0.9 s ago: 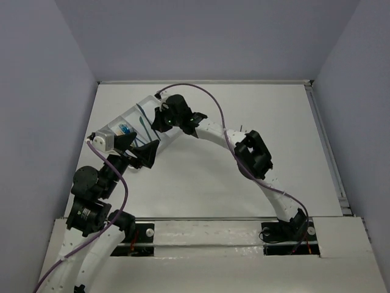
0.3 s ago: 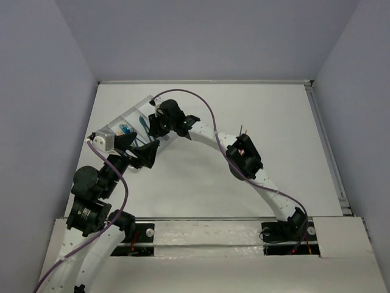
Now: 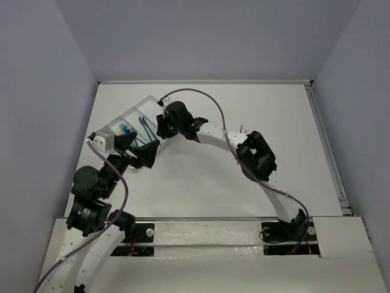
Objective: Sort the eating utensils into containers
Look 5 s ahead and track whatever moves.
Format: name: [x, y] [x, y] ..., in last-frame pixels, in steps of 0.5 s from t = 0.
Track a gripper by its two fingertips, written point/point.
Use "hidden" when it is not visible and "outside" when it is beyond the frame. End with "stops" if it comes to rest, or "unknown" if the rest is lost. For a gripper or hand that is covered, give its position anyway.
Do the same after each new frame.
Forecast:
dark blue chopstick: [238, 142] [238, 142] [238, 142] [238, 142] [238, 142] [231, 138] [212, 127] [193, 116] [167, 109] [167, 115] [169, 117]
right gripper: [160, 138]/[157, 133] [213, 145]/[215, 145] [236, 148]/[241, 149] [234, 146]/[239, 148] [234, 146]/[239, 148] [228, 143]/[231, 143] [212, 133]/[212, 131] [195, 123]/[194, 120] [170, 115]/[168, 112] [174, 119]/[171, 114] [233, 141]/[235, 140]

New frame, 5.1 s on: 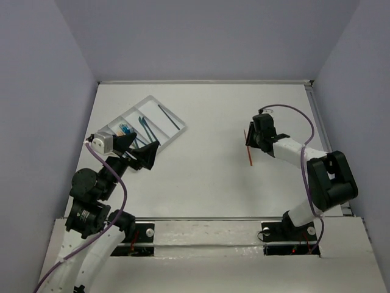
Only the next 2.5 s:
orange chopstick: [248, 148] [235, 140] [221, 132] [195, 118] [177, 119] [160, 120]
right gripper: [247, 145]/[250, 146] [235, 141]/[237, 141] [223, 137]/[223, 136] [197, 126]/[196, 123] [182, 127]/[179, 122] [167, 127]/[162, 121]

